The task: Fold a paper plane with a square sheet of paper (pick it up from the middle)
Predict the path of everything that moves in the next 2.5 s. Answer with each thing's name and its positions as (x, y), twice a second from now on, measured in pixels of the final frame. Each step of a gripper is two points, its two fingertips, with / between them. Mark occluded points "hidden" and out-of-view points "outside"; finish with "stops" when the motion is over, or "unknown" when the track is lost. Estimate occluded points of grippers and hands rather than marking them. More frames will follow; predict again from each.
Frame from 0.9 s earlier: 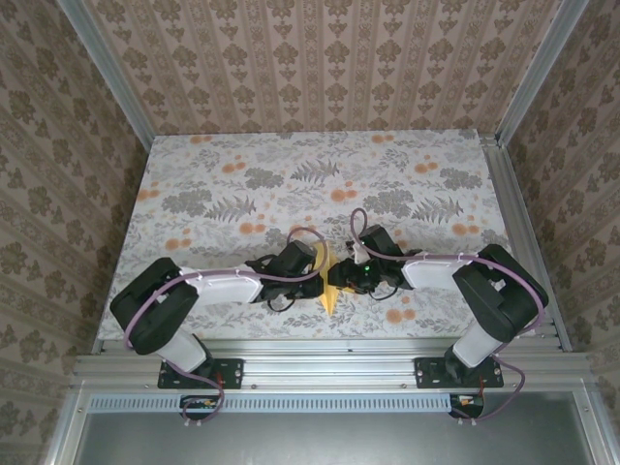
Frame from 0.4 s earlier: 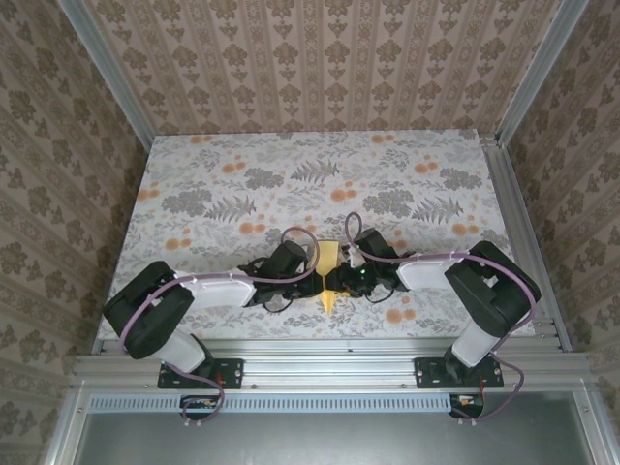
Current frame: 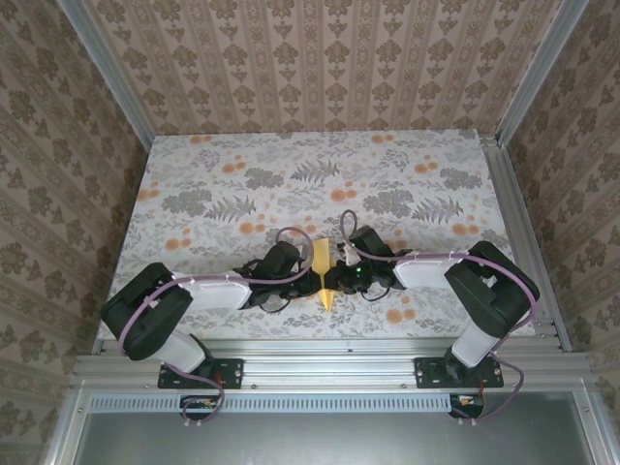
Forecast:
yellow paper plane: (323, 272) (333, 266) (334, 268) (335, 269) (337, 266) (338, 264)
robot's left gripper: (318, 284)/(320, 284) (302, 279)/(313, 277) (274, 274)/(289, 270) (274, 279)/(290, 275) (253, 240)/(285, 240) (188, 244)/(223, 241)
robot's right gripper: (322, 287)/(326, 288) (338, 279)/(339, 279) (342, 281)/(346, 280) (339, 281)/(345, 280) (348, 253)/(365, 248) (398, 234)/(429, 232)

